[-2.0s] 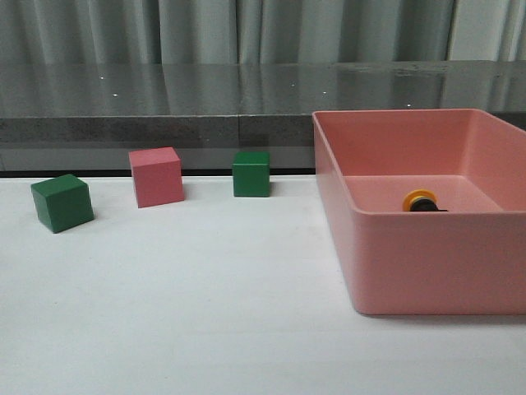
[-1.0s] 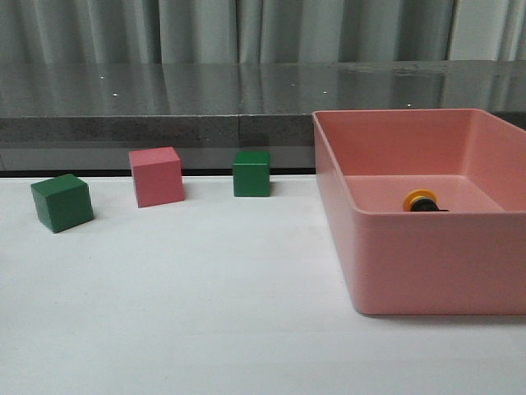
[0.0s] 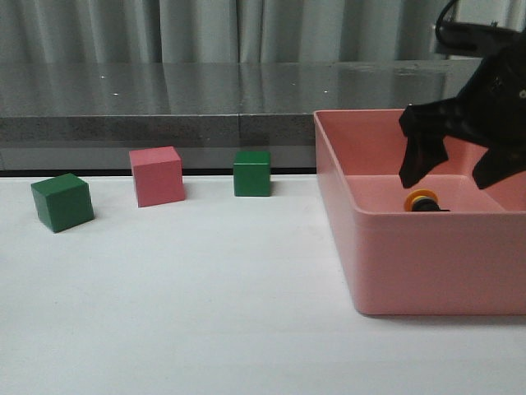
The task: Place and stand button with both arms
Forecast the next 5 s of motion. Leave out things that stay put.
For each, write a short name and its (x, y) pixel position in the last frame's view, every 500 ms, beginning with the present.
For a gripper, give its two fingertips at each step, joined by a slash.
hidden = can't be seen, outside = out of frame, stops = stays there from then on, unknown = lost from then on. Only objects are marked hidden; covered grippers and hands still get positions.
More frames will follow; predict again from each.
yellow-capped push button: (432, 212) (432, 214) (302, 85) (189, 191) (180, 237) (183, 250) stops
robot's right gripper: (417, 182)/(475, 185) (423, 228)/(459, 229) (291, 97)/(316, 88) (183, 228)/(192, 202) (182, 253)/(192, 217) (219, 110)/(220, 109) outside outside stops

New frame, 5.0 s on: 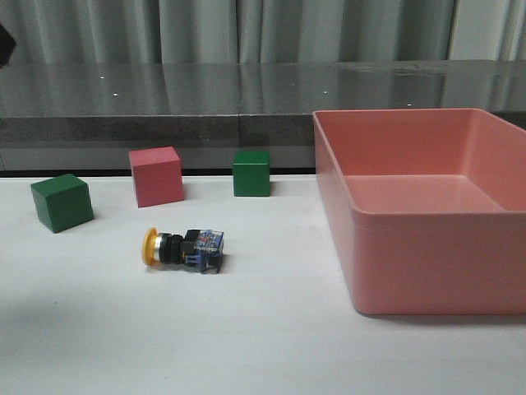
yellow-capped push button: (183, 250) (183, 250) (183, 250) (183, 250) (183, 250) (183, 250) (183, 250) (180, 229) (137, 218) (111, 214) (113, 221)
robot's left gripper: outside (21, 93)/(72, 114) (166, 138)/(172, 158) (176, 176)/(179, 199) (171, 216)/(163, 245) (177, 223)/(170, 255) (176, 253)/(171, 276) (167, 216)/(160, 230) (96, 159)/(81, 176) (99, 191)/(87, 211) (102, 192)/(87, 219)

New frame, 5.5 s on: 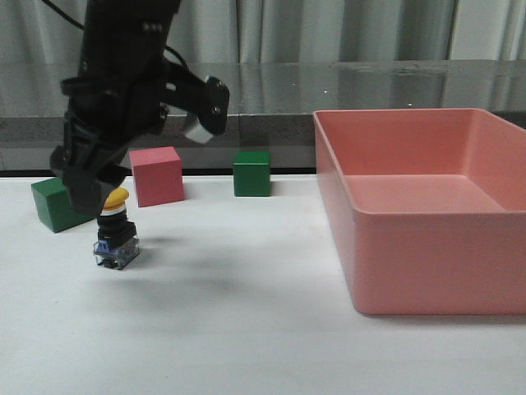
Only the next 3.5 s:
robot's left gripper: (104, 164)/(84, 205) outside outside outside stops

